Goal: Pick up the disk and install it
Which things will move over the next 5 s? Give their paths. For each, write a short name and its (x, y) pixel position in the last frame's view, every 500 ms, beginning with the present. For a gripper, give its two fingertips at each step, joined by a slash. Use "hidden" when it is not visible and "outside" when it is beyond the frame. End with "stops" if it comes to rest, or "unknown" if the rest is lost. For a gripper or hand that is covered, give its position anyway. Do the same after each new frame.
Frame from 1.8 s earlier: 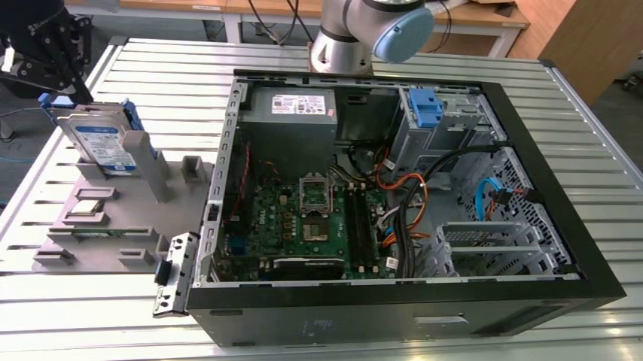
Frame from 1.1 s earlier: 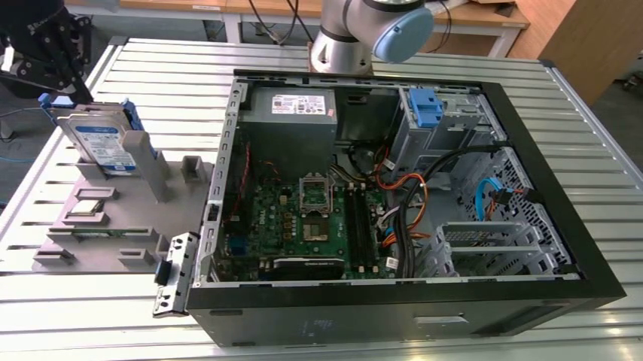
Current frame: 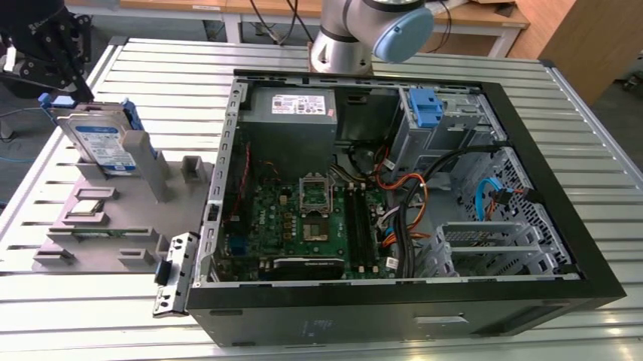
gripper: (85, 110)/(85, 110) (85, 110)/(85, 110) (85, 111)/(85, 111) (85, 111)/(85, 111) (85, 111)/(85, 112) (88, 108)/(82, 115) (92, 102)/(77, 120) (93, 101)/(76, 122) (92, 101)/(77, 123) (92, 103)/(79, 125) (93, 106)/(80, 127)

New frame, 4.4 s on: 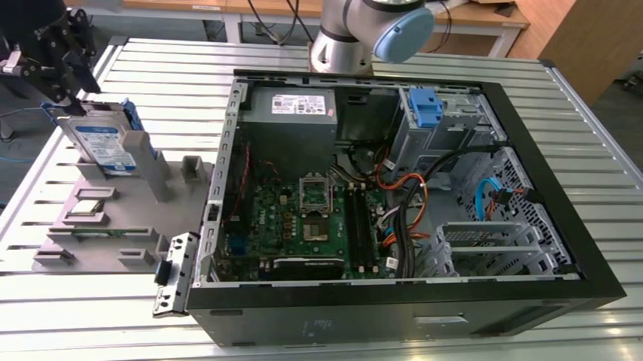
gripper: (92, 103)/(78, 124) (93, 105)/(80, 127) (94, 108)/(82, 129) (95, 110)/(84, 132) (96, 112)/(86, 134) (97, 113)/(86, 135) (98, 115)/(87, 136) stops

